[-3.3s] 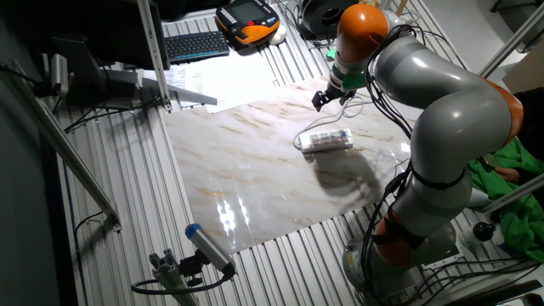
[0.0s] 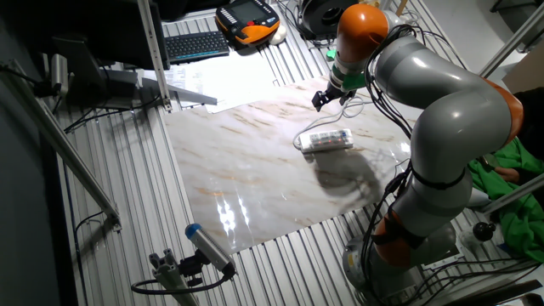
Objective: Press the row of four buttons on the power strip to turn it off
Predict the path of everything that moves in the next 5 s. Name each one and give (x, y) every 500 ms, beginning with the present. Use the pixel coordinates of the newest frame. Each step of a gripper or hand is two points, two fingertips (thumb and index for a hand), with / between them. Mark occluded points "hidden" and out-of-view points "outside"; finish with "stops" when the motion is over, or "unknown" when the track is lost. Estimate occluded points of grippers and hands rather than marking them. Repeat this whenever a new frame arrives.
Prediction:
gripper: (318, 110)/(339, 104) (318, 110)/(339, 104) (320, 111)/(336, 105) (325, 111)/(332, 107) (328, 109)/(329, 109) stops

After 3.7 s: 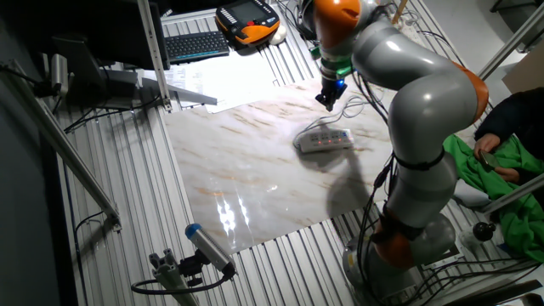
gripper: (328, 109)/(328, 109) (328, 109)/(328, 109) (328, 109)/(328, 109) (328, 109)/(328, 109) (328, 113)/(328, 113) (325, 126)/(325, 126) (321, 134)/(321, 134) stops

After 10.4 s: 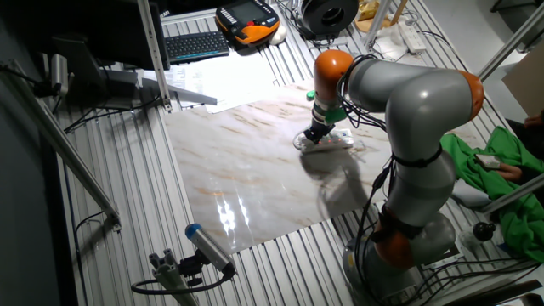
human hand on the left: (527, 126)/(524, 122) (528, 126)/(526, 122) (528, 126)/(525, 122) (519, 126)/(516, 122) (513, 128)/(508, 124) outside outside outside outside outside outside
gripper: (314, 142)/(314, 142) (315, 145)/(315, 145) (316, 145)/(316, 145) (318, 143)/(318, 143) (323, 140)/(323, 140) (326, 142)/(326, 142) (326, 143)/(326, 143) (333, 137)/(333, 137) (335, 139)/(335, 139) stops

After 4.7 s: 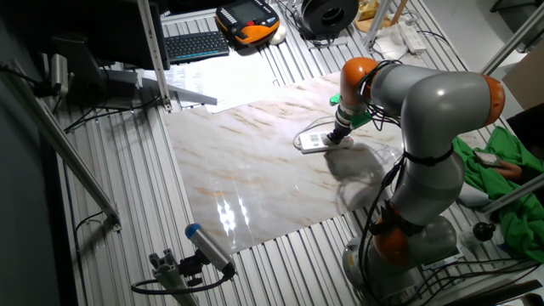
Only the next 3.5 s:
gripper: (335, 142)/(335, 142) (338, 139)/(338, 139) (343, 138)/(343, 138) (345, 139)/(345, 139) (344, 140)/(344, 140) (338, 134)/(338, 134) (330, 131)/(330, 131) (319, 139)/(319, 139)

